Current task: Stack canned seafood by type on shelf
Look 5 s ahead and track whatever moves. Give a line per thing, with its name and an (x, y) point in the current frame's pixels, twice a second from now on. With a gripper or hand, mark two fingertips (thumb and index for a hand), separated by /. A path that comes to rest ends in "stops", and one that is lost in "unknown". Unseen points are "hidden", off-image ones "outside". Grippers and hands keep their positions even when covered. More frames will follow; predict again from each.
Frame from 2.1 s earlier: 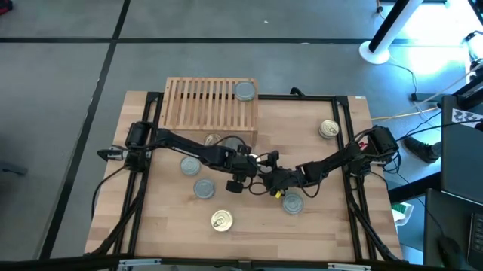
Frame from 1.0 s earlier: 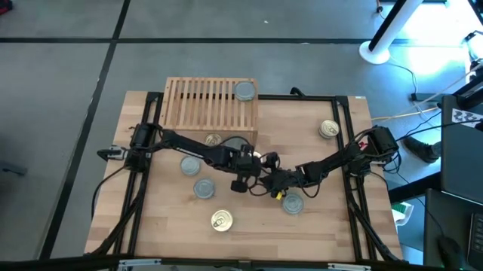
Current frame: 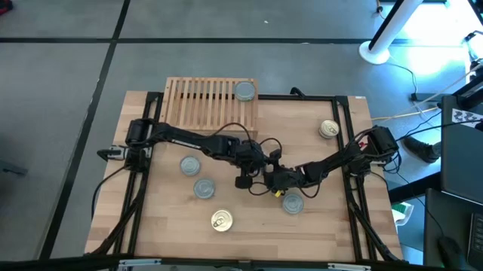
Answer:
gold-lidded can: hidden (260, 166) (249, 148) (238, 131) (229, 117) hidden hidden hidden hidden hidden hidden
robot's left gripper: (257, 170)/(257, 170) (258, 171)/(257, 172) (240, 167)/(240, 173) (212, 149)/(212, 152) (215, 129)/(215, 131) (226, 122)/(226, 122) (229, 116)/(229, 116) (229, 111)/(229, 111) (227, 112)/(227, 112) (228, 112)/(228, 112) (231, 110)/(231, 110)
robot's right gripper: (261, 172)/(260, 159) (259, 171)/(258, 164) (250, 173)/(249, 165) (232, 148)/(232, 140) (227, 116)/(227, 107) (227, 113)/(226, 104) (226, 114)/(225, 104) (226, 115)/(225, 104) (226, 114)/(226, 103) (225, 113)/(225, 103) (226, 111)/(227, 97)

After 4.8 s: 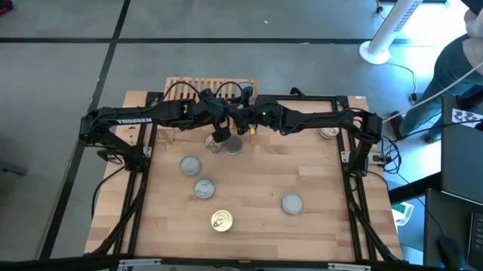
gold-lidded can: hidden (230, 105) (230, 105) (229, 105) (229, 105) hidden (218, 95) hidden hidden hidden hidden
robot's left gripper: (228, 112)/(228, 112) (229, 109)/(229, 109) (224, 112)/(224, 112) (225, 114)/(226, 114) (236, 115)/(236, 115) (243, 114)/(243, 114) (235, 109)/(235, 109) (228, 102)/(228, 102) (229, 101)/(229, 101) (233, 118)/(233, 118) (229, 169)/(229, 170)
robot's right gripper: (226, 110)/(227, 99) (226, 111)/(227, 97) (226, 118)/(226, 105) (229, 119)/(229, 106) (252, 115)/(253, 100) (265, 114)/(267, 99) (270, 120)/(272, 105) (271, 130)/(272, 115) (272, 132)/(272, 117) (272, 137)/(272, 122) (271, 159)/(267, 145)

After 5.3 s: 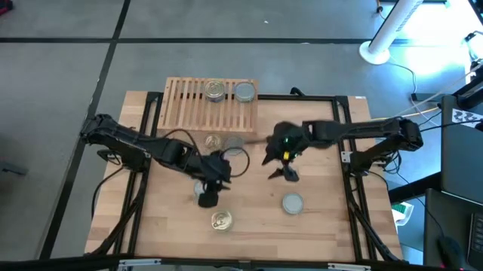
gold-lidded can: (222, 221) (222, 221) (222, 221) (222, 221) (222, 221) (223, 216) (227, 201) (231, 189) (232, 186) stops
robot's left gripper: (230, 186)/(229, 191) (222, 222)/(218, 229) (222, 229)/(219, 235) (219, 231)/(217, 236) (220, 230)/(218, 234) (222, 222)/(220, 227) (226, 205)/(225, 209) (229, 197)/(229, 197) (230, 196)/(230, 196) (231, 194)/(231, 194) (232, 191)/(232, 191)
robot's right gripper: (269, 179)/(263, 166) (263, 197)/(256, 183) (248, 200)/(244, 187) (245, 200)/(241, 186) (243, 201)/(239, 187) (243, 201)/(238, 187) (243, 201)/(238, 187) (246, 193)/(241, 182) (245, 190)/(241, 180) (243, 193)/(239, 182) (244, 195)/(240, 184)

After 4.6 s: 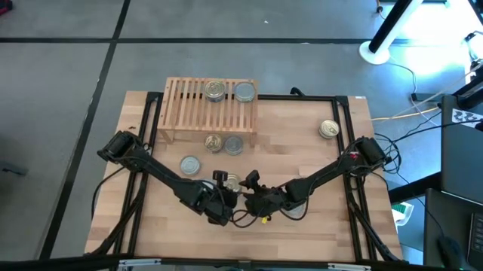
gold-lidded can: (231, 184) (232, 182) (232, 182) (232, 182) (234, 184) (235, 185) (232, 185) (221, 173) (212, 127) (209, 95) (211, 90)
robot's left gripper: (231, 193)/(231, 193) (232, 191)/(232, 191) (232, 192)/(232, 192) (232, 191)/(232, 191) (235, 193)/(235, 193) (235, 194)/(235, 194) (232, 189)/(232, 193) (212, 166)/(212, 169) (193, 138)/(193, 138) (194, 118)/(195, 118) (204, 100)/(204, 100)
robot's right gripper: (244, 194)/(239, 183) (244, 194)/(240, 184) (243, 189)/(240, 179) (242, 194)/(238, 184) (241, 191)/(238, 182) (240, 190)/(238, 181) (238, 189)/(236, 182) (225, 177)/(223, 171) (213, 124)/(212, 116) (216, 93)/(215, 84) (216, 92)/(215, 83)

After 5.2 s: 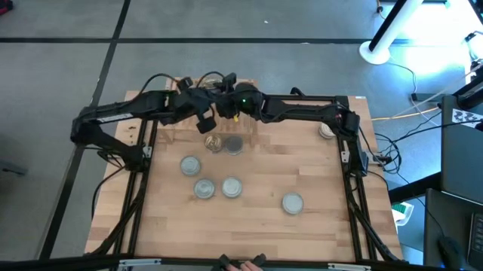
human hand: (228, 266)/(241, 264) (228, 266)/(241, 264) (227, 265)/(240, 262) (225, 265)/(237, 260) (222, 266)/(234, 259) (220, 265)/(232, 257) (220, 265)/(233, 257) (221, 265)/(234, 260) (221, 265)/(236, 262) stops
robot's right gripper: (215, 92)/(214, 83) (215, 93)/(214, 84) (214, 96)/(213, 86) (214, 96)/(213, 87) (212, 99)/(210, 89) stops

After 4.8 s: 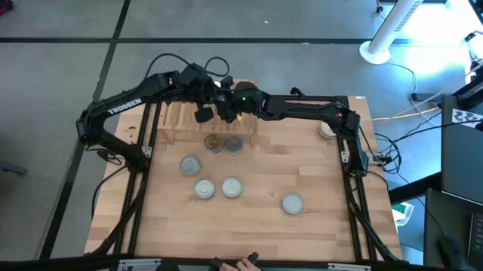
human hand: (222, 265)/(238, 263) (224, 264)/(240, 263) (232, 263)/(246, 263) outside outside outside outside outside outside outside outside
robot's left gripper: (213, 97)/(213, 97) (214, 95)/(214, 95) (215, 91)/(215, 91) (210, 93)/(210, 93) (210, 132)/(210, 132) (217, 160)/(217, 160) (222, 181)/(222, 181) (224, 196)/(223, 200) (226, 192)/(223, 199) (229, 193)/(226, 200) (231, 191)/(230, 193)
robot's right gripper: (212, 101)/(210, 91) (213, 99)/(211, 89) (218, 91)/(217, 81) (227, 84)/(228, 73) (269, 110)/(269, 97) (283, 140)/(285, 127) (276, 170)/(276, 158) (271, 178)/(270, 167) (268, 179)/(267, 168) stops

